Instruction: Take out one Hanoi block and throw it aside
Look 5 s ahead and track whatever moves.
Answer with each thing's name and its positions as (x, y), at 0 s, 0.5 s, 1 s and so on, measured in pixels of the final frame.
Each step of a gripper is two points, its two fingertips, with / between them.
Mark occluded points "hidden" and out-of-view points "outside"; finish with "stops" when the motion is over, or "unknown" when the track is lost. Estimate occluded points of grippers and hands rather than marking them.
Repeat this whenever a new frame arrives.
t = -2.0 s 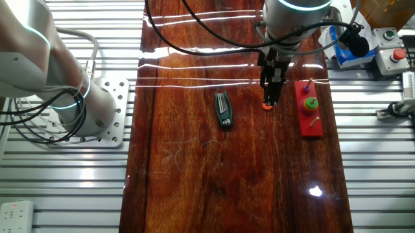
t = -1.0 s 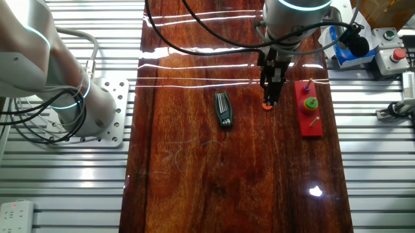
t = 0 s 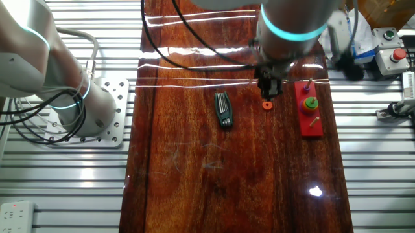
gripper: (262, 74)/(265, 97) (266, 88)/(266, 88) (280, 93)/(280, 93) (295, 100)/(295, 100) (309, 96)/(310, 102) (322, 94)/(323, 100) (328, 93)/(329, 99) (324, 88)/(325, 106) (323, 87)/(324, 105) (312, 92)/(314, 111) (314, 90)/(316, 109)

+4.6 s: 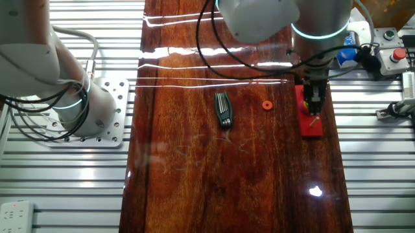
gripper: (312, 92)/(313, 110) (317, 90)/(319, 108) (320, 92)/(322, 104) (321, 93)/(323, 105) (322, 93)/(323, 105) (320, 96)/(321, 102) (322, 99)/(322, 99) (321, 99)/(321, 99) (323, 102)/(323, 102) (330, 103)/(330, 105) (331, 92)/(333, 105)

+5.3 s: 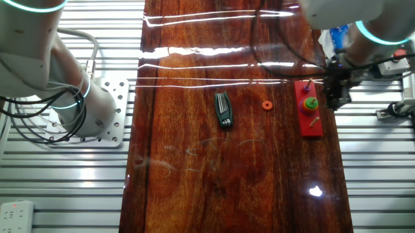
gripper: (323, 93)/(325, 106) (320, 95)/(323, 107) (319, 93)/(322, 111) (316, 93)/(317, 112) (316, 94)/(317, 112) (314, 93)/(314, 111) (313, 97)/(314, 107) (313, 97)/(313, 107) (314, 95)/(314, 105) (315, 90)/(316, 99) (313, 92)/(313, 102)

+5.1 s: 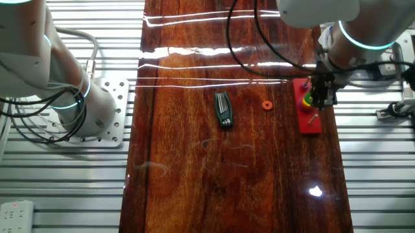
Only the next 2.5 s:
green Hanoi ring: (311, 98) (308, 106) (304, 116) (294, 120) (283, 116) (283, 116)
gripper: (312, 94)/(313, 104) (309, 101)/(311, 111) (311, 107)/(313, 117) (308, 106)/(309, 120) stops

